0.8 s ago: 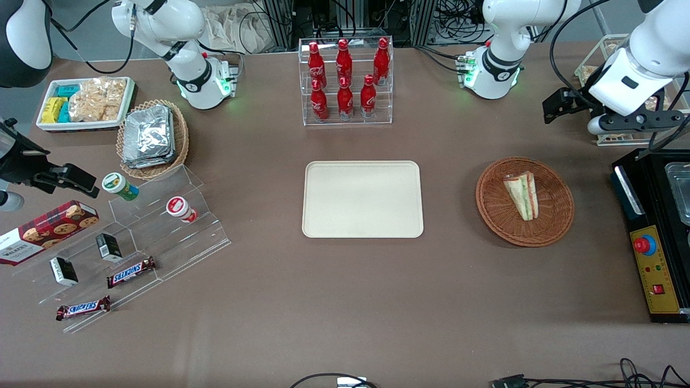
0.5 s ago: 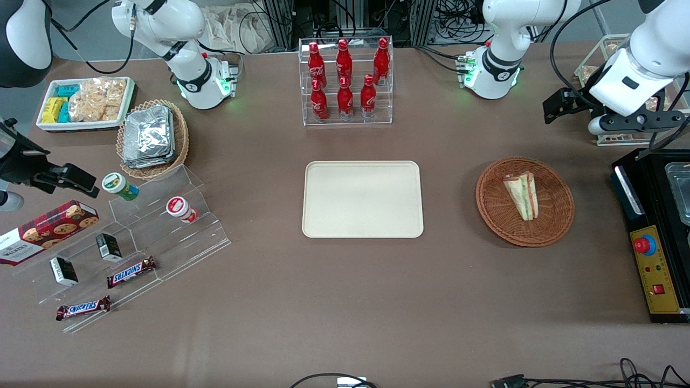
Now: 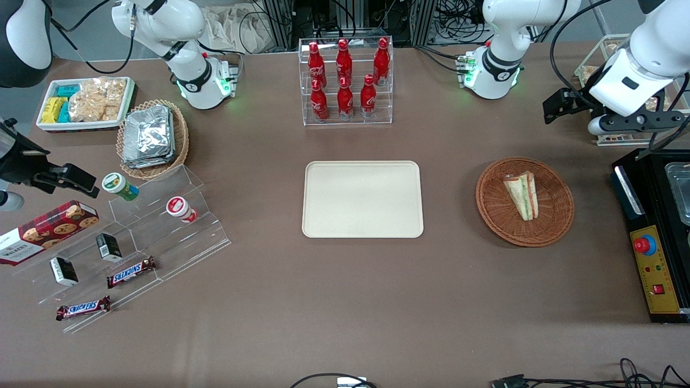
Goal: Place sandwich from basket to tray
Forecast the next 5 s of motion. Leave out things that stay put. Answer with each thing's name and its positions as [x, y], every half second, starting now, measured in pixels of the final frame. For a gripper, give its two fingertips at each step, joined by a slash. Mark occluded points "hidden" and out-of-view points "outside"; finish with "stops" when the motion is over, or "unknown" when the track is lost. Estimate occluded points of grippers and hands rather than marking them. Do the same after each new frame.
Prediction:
triangular sandwich: [522, 195] [522, 195] [522, 195] [522, 195] [522, 195] [522, 195] [525, 191] [539, 162] [533, 134] [463, 146] [397, 167]
gripper: [547, 120]/[590, 117] [543, 131]/[583, 126] [538, 157]/[569, 149] [523, 179]/[551, 169] [513, 191]/[538, 180] [514, 192]/[533, 185] [521, 189]/[530, 186] [542, 148]/[550, 146] [538, 120]/[547, 119] [443, 126]/[451, 124] [381, 147]/[388, 146]

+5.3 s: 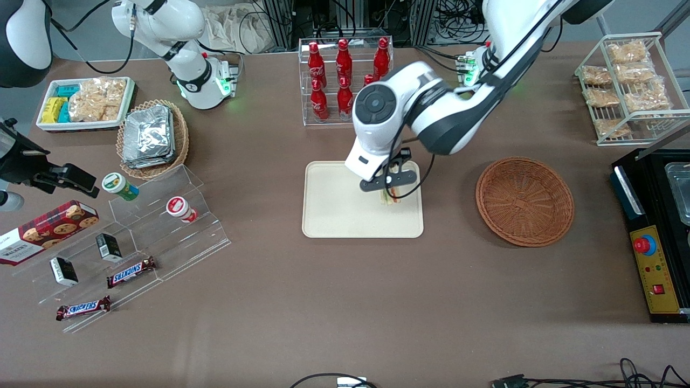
triangular sandwich: [390, 184] [396, 195] [398, 200] stops
gripper: [381, 169]/[388, 168] [392, 185]/[398, 185] [394, 193]/[400, 193] [396, 194]/[401, 194] [390, 195]/[411, 194] [387, 195]/[414, 193] [387, 196]/[416, 193] [400, 181]/[433, 179] [468, 161]/[507, 157] [551, 151]/[592, 146] [577, 143]/[620, 137]

